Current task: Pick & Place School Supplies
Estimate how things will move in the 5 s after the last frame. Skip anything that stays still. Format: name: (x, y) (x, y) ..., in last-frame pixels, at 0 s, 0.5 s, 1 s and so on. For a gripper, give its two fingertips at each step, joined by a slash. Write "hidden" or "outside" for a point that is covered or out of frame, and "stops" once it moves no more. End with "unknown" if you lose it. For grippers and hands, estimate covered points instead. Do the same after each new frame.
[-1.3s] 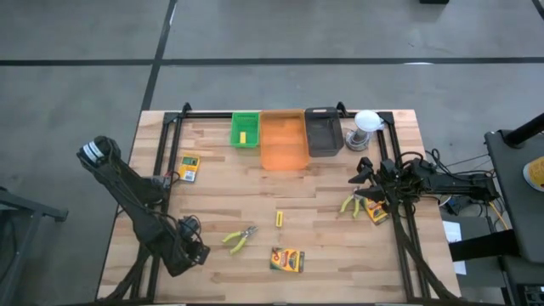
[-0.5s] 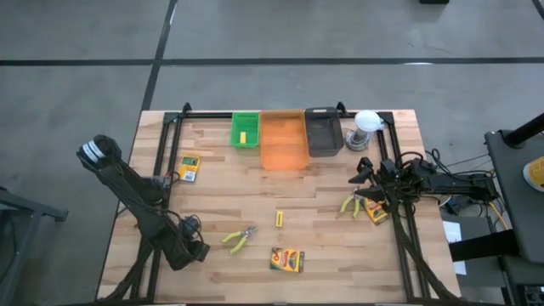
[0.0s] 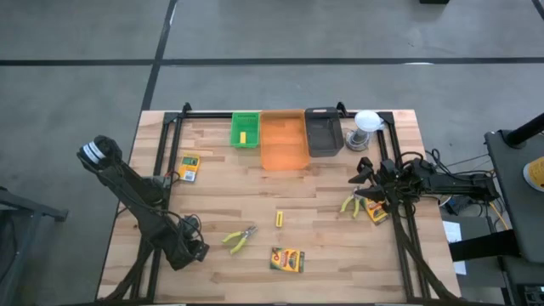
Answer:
yellow eraser: hidden hidden hidden hidden hidden (215, 224) (218, 203) (222, 181) (240, 152) (252, 121) (246, 106)
robot's left gripper: (191, 250)/(198, 254) (191, 250)/(198, 253) (193, 251)/(196, 252) (194, 252)/(196, 253) (197, 249)/(199, 250) (213, 227)/(215, 228) (218, 203)/(219, 205) (219, 177)/(222, 179) (236, 149)/(239, 151) (246, 117)/(249, 119) (240, 105)/(242, 106)

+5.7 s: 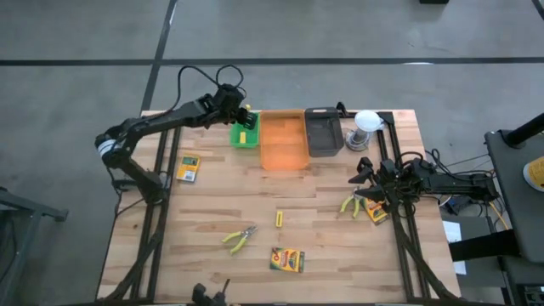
yellow eraser: (246, 109) hidden hidden hidden hidden hidden hidden (235, 138) stops
robot's left gripper: (244, 111)/(246, 112) (247, 119)/(249, 120) (248, 126)/(250, 126) (246, 128)/(249, 129) (243, 131)/(245, 131) (242, 137)/(245, 138) (243, 135)/(245, 135) (243, 135)/(246, 136) (242, 134)/(248, 135) (245, 115)/(252, 117) (256, 102)/(261, 107)

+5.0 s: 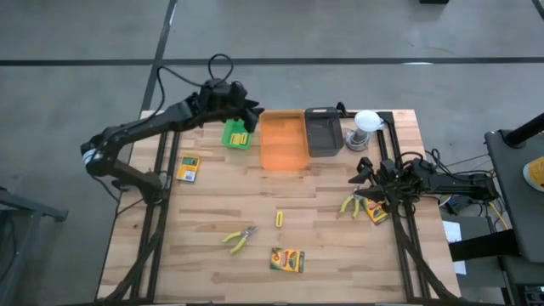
robot's left gripper: (256, 102)/(261, 107) (257, 125)/(264, 129) (259, 156)/(266, 159) (261, 186)/(267, 188) (272, 206)/(279, 207) (275, 216)/(283, 218) (276, 216)/(284, 217) stops

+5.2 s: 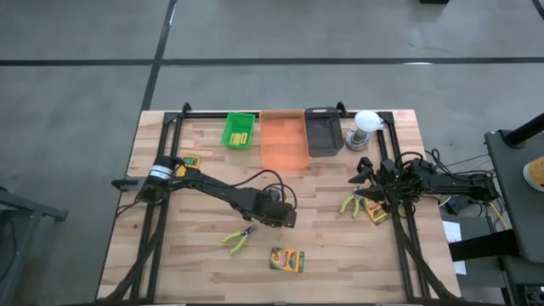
yellow eraser: hidden hidden hidden (280, 219) (280, 219) (280, 219) (276, 222) (275, 223) (271, 226) (268, 229) (262, 237)
robot's left gripper: (278, 219)/(282, 220) (273, 222)/(276, 223) (264, 225)/(267, 226) (273, 217)/(277, 218) (274, 213)/(283, 213) (276, 214)/(284, 214) (271, 218)/(280, 218) (269, 218)/(277, 218) (263, 221)/(272, 222) (262, 222)/(269, 223) (254, 232)/(261, 234)

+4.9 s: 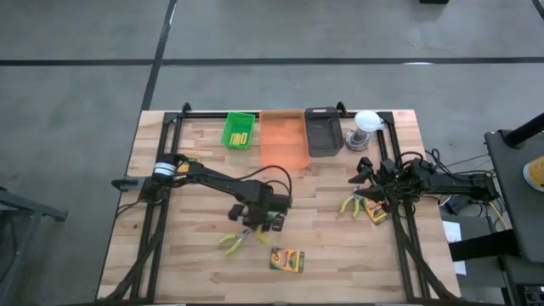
robot's left gripper: (255, 230)/(263, 232) (257, 229)/(264, 231) (271, 216)/(277, 222) (263, 228)/(267, 235) (263, 239)/(264, 247) (263, 236)/(263, 244) (262, 235)/(261, 244) (260, 232)/(260, 241) (262, 236)/(261, 245) stops

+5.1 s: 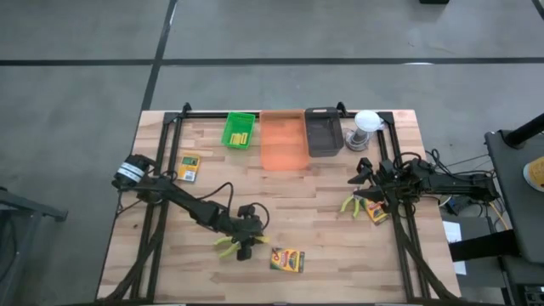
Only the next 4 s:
yellow eraser: (262, 240) (260, 239) (256, 211) (253, 194) hidden hidden hidden hidden hidden
robot's left gripper: (262, 239)/(262, 244) (263, 238)/(263, 243) (263, 216)/(265, 221) (243, 173)/(247, 175) (231, 135)/(236, 135) (236, 121)/(240, 121) (229, 130)/(233, 129) (232, 134)/(236, 134) (229, 130)/(233, 129)

